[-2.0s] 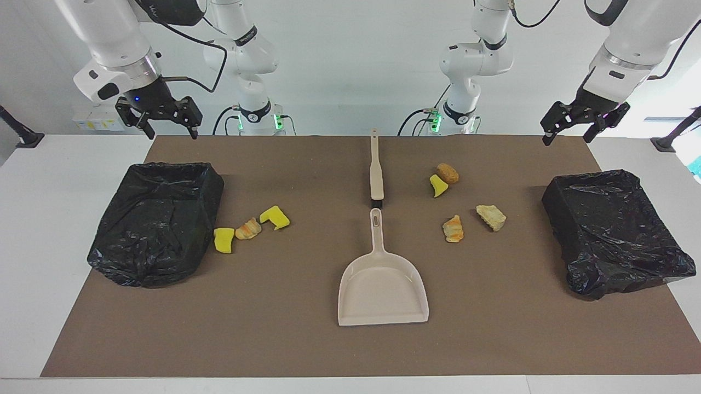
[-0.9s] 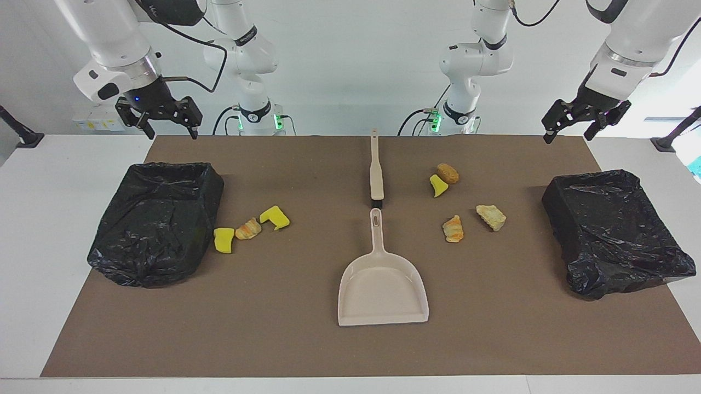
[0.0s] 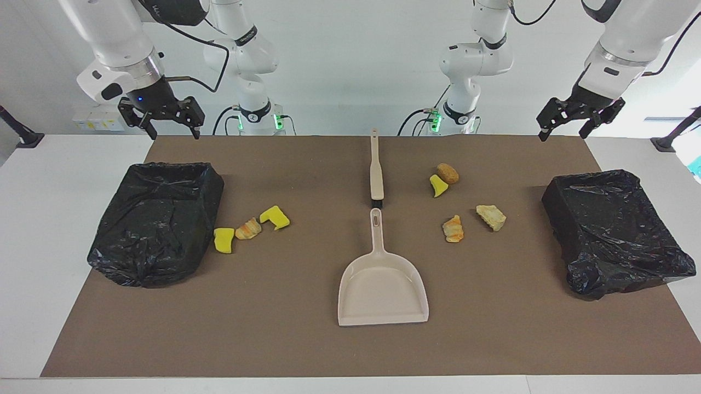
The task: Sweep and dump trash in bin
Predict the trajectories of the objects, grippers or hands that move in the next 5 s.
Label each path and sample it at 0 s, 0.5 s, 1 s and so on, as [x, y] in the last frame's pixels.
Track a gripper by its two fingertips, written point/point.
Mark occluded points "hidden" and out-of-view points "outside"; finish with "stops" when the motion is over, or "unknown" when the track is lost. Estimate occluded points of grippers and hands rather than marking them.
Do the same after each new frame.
beige dustpan: [382, 282] [382, 282] [382, 282] [382, 282] [382, 282] [382, 282] [382, 282] [391, 283] [380, 282] [359, 280] [342, 266]
robot's left gripper: [539, 137]/[575, 134] [516, 141]/[552, 140] [480, 145]/[515, 145] [428, 143]/[461, 142] [398, 141]/[428, 142] [383, 141]/[411, 140] [371, 145]/[398, 146] [366, 146]/[392, 147] [363, 148]/[388, 149] [367, 149]/[382, 150] [372, 150]/[379, 150]
robot's right gripper: [166, 144]/[206, 143] [179, 165]/[217, 158] [218, 193]/[253, 185] [265, 213]/[298, 208] [311, 226]/[343, 222] [356, 236]/[388, 232] [375, 233]/[394, 229] [374, 235]/[385, 233] [358, 235]/[369, 234] [320, 225]/[331, 221] [289, 215]/[298, 207]

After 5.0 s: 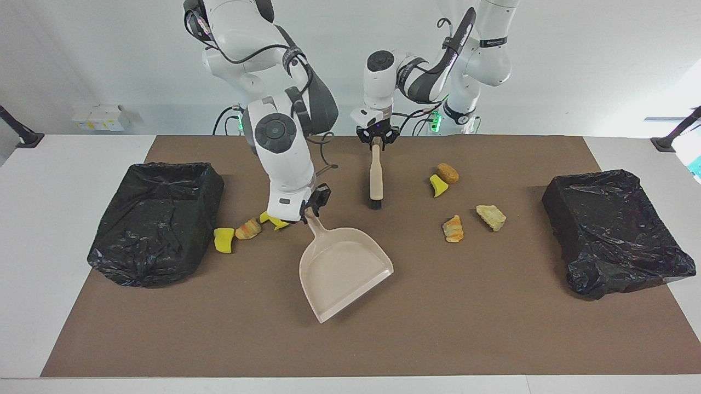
beige dustpan: [342, 266] [330, 221] [330, 218] [336, 207] [334, 198] stops
beige hand brush: [376, 173] [384, 171] [394, 169] [423, 165] [456, 163] [476, 163] [480, 164] [472, 166] [459, 173] [455, 176] [444, 185]
small yellow sponge piece: [438, 185] [438, 185] [438, 185] [438, 185] [438, 185] [438, 185] [438, 185] [437, 186] [435, 187] [432, 188] [423, 190]
brown bread roll: [447, 173] [447, 173] [447, 173] [447, 173] [447, 173] [447, 173] [447, 173] [446, 174] [443, 175] [440, 176] [433, 176]
robot's left gripper: [372, 150]/[379, 150] [378, 145]/[385, 145] [399, 140]/[406, 139] [417, 135]/[425, 133] [439, 133]/[446, 131] [455, 136]/[461, 132] [453, 136]/[459, 133] [447, 139]/[454, 136] [437, 147]/[443, 144] [430, 158]/[436, 155] [414, 162]/[420, 160]
robot's right gripper: [289, 214]/[298, 206] [281, 196]/[287, 186] [283, 192]/[287, 183] [295, 185]/[297, 176] [291, 191]/[292, 182] [287, 196]/[287, 187] stops

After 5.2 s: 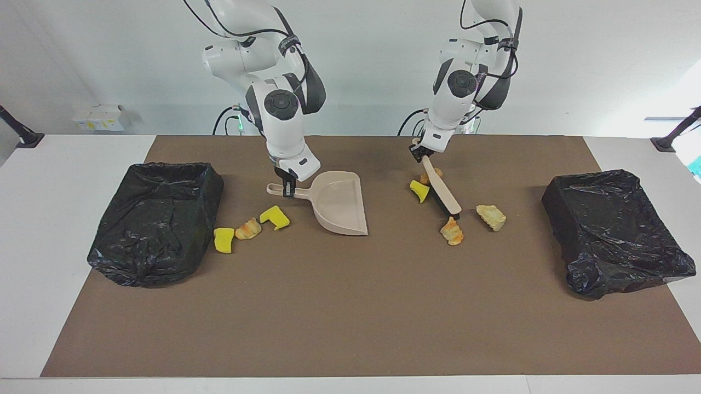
beige hand brush: [439, 188] [422, 191] [447, 200] [500, 212] [526, 215] [524, 228] [501, 230] [474, 226] [447, 213] [434, 201] [453, 198]
small yellow sponge piece: [419, 190] [403, 191] [401, 192] [404, 194] [404, 194] [404, 194] [404, 194] [404, 194] [403, 193] [399, 189] [395, 185]
orange croissant piece: [451, 231] [451, 234] [451, 234] [451, 234] [451, 234] [451, 234] [451, 234] [450, 234] [425, 217] [411, 207] [406, 204]
pale bread wedge: [491, 217] [491, 217] [491, 217] [491, 217] [491, 217] [491, 217] [481, 214] [466, 209] [458, 200] stops
robot's left gripper: [410, 162]/[417, 160] [399, 163]/[406, 161] [437, 169]/[445, 167] [488, 177]/[496, 176] [513, 178]/[521, 177] [512, 193]/[520, 193] [490, 194]/[498, 195] [474, 191]/[482, 194] [454, 178]/[461, 181] [443, 171]/[450, 175] [458, 164]/[466, 167]

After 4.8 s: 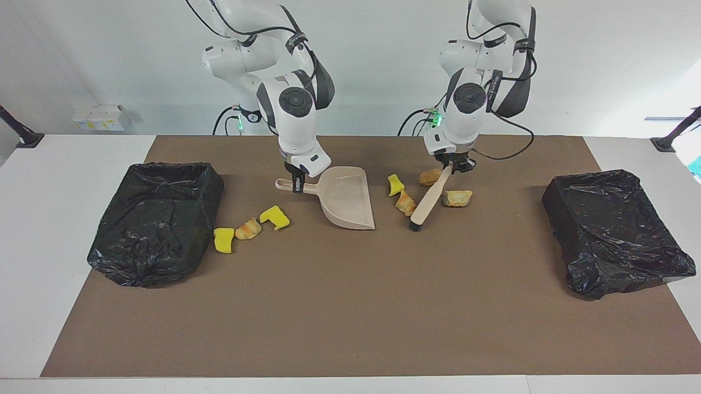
beige hand brush: [430, 197] [471, 198] [487, 197] [457, 196] [405, 192] [391, 184] [389, 175] [424, 164] [433, 165] [434, 168] [414, 177]
small yellow sponge piece: [395, 185] [395, 185] [395, 185] [392, 183] [383, 180] [373, 176] [370, 175] [371, 175] stops
brown bread roll: [430, 177] [430, 177] [430, 177] [430, 177] [430, 177] [430, 177] [430, 177] [430, 177] [426, 179] [421, 181] [401, 188]
orange croissant piece: [406, 204] [406, 204] [406, 204] [396, 202] [373, 201] [360, 204] [354, 206] [354, 206] [356, 204] stops
pale bread wedge: [457, 198] [457, 198] [457, 198] [435, 200] [389, 202] [377, 202] stops
robot's left gripper: [447, 168]/[455, 171] [479, 162]/[487, 163] [478, 161]/[485, 161] [433, 169]/[440, 168] [387, 162]/[394, 162] [367, 155]/[374, 155] [377, 142]/[384, 140] [402, 139]/[408, 135] [417, 134]/[423, 130] [410, 143]/[415, 139] [389, 158]/[395, 155]

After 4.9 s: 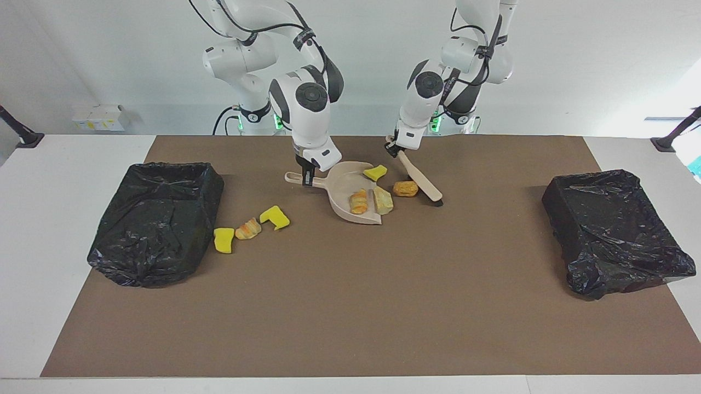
beige dustpan: [349, 190] [356, 192] [355, 195] [348, 197] [343, 199] [343, 202] [344, 205] [346, 207] [335, 206] [325, 203] [325, 201]
beige hand brush: [418, 177] [386, 178] [370, 177] [364, 174] [360, 172] [360, 170] [360, 170] [364, 172] [380, 167] [391, 159] [385, 161]
small yellow sponge piece: [375, 172] [378, 173] [374, 176] hidden hidden [360, 172] [357, 179] [368, 180] stops
brown bread roll: [405, 188] [375, 185] [359, 184] [352, 186] [358, 187] [365, 188] [360, 191] [363, 193] [354, 191] [343, 187] [340, 185]
orange croissant piece: [358, 201] [354, 203] [349, 206] [344, 209] [340, 211] [340, 214] [341, 218] [341, 219] [331, 219] [321, 217] [323, 215]
pale bread wedge: [382, 200] [368, 201] [358, 201] [354, 204] [353, 207] [354, 211] [355, 214] [356, 216] [346, 215] [337, 212] [338, 209]
robot's left gripper: [392, 157]/[397, 154] [364, 154]/[370, 152] [355, 149]/[362, 149] [352, 148]/[359, 149] [346, 141]/[353, 141] [346, 140]/[354, 141] [343, 139]/[350, 139] [346, 142]/[353, 142] [362, 137]/[368, 135] [361, 133]/[366, 129] [354, 146]/[358, 142]
robot's right gripper: [308, 186]/[309, 177] [317, 184]/[319, 176] [314, 185]/[316, 177] [308, 186]/[310, 178] [304, 186]/[306, 178] [302, 192]/[304, 183] [303, 195]/[305, 187] [306, 196]/[308, 187] [289, 200]/[291, 191] [281, 199]/[281, 190] [284, 200]/[284, 191]

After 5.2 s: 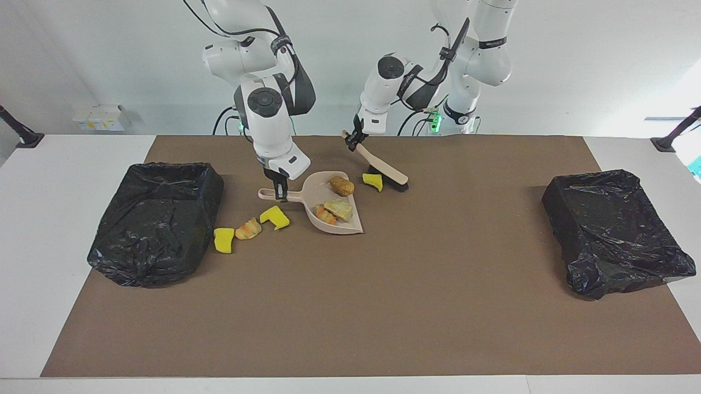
beige hand brush: [380, 165] [355, 173] [347, 177] [342, 178] [349, 176] [357, 173] [371, 176] [373, 183] stops
small yellow sponge piece: [372, 181] [354, 188] [342, 190] [328, 193] [338, 193] [349, 193] [359, 196] stops
brown bread roll: [341, 185] [335, 188] [322, 194] [315, 198] [315, 196] [316, 194] [319, 193] [318, 190] [320, 189] [325, 189] [328, 189]
robot's left gripper: [348, 151]/[353, 148] [318, 163]/[323, 160] [316, 162]/[321, 159] [316, 157]/[322, 156] [327, 152]/[333, 151] [342, 148]/[349, 147] [355, 149]/[362, 148] [356, 156]/[362, 155] [351, 159]/[357, 158] [345, 160]/[351, 160] [333, 159]/[339, 158]
robot's right gripper: [284, 201]/[284, 192] [286, 207]/[285, 195] [285, 212]/[283, 196] [275, 218]/[273, 200] [275, 216]/[273, 208] [277, 215]/[275, 207] [278, 214]/[277, 206] [277, 212]/[276, 204] [282, 209]/[281, 201] [289, 207]/[288, 199] [293, 205]/[293, 198]

